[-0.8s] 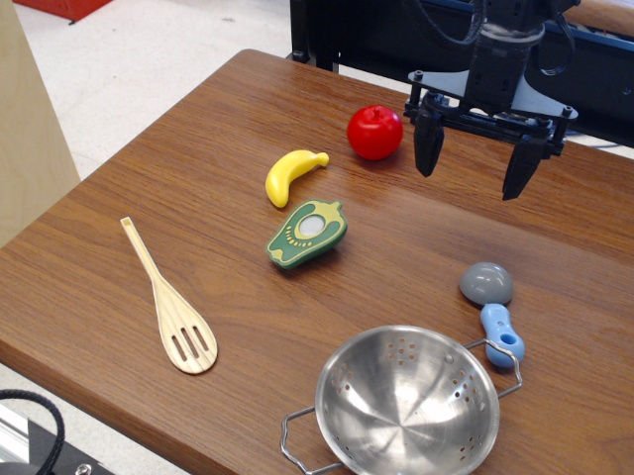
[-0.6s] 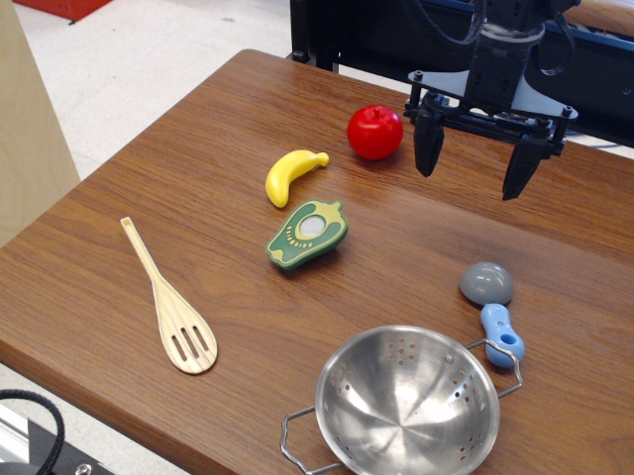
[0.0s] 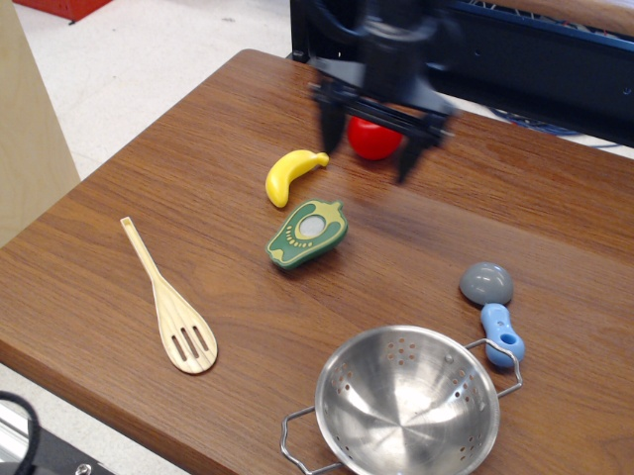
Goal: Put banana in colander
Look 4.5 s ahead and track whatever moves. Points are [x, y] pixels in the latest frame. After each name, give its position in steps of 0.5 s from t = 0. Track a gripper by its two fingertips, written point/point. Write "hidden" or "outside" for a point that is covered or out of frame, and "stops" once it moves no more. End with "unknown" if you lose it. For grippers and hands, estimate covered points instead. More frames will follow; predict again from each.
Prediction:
yellow toy banana: [292, 172] [292, 172] [292, 172] [292, 172] [303, 176] [313, 161] [324, 165] [358, 252] [369, 320] [397, 400]
black two-finger gripper: [330, 153]/[401, 183] [303, 137]/[364, 169] [282, 148]/[339, 179] [267, 160]/[318, 189] [284, 177]/[314, 194] [293, 160]/[323, 176] [300, 165]/[331, 182] [338, 253]/[366, 275] [348, 295]/[379, 337] [348, 300]/[393, 368]

